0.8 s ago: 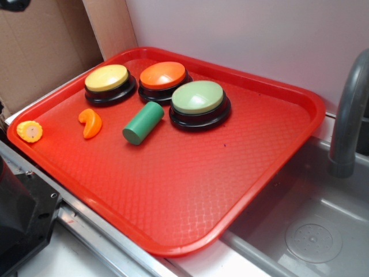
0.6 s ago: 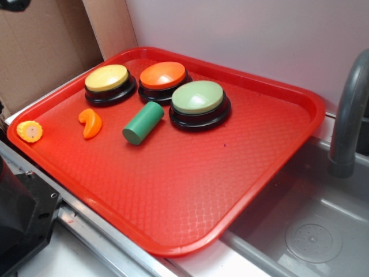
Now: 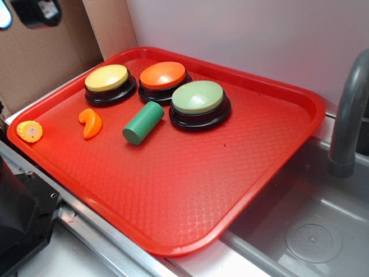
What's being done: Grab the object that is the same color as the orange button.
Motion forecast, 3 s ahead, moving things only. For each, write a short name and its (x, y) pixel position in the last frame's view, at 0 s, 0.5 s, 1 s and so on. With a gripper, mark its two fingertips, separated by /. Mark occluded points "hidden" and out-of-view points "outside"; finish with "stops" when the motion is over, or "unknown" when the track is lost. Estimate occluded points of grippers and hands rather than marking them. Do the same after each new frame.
orange crescent-shaped toy: (91, 123) (91, 123) (91, 123) (91, 123) (93, 122) (94, 121) (90, 114)
robot's right gripper: (8, 30)/(48, 27) (39, 74)/(82, 61) (64, 107)/(105, 95) (75, 125)/(114, 114) (81, 131)/(115, 122) (91, 129)/(112, 122) (88, 128)/(110, 122)

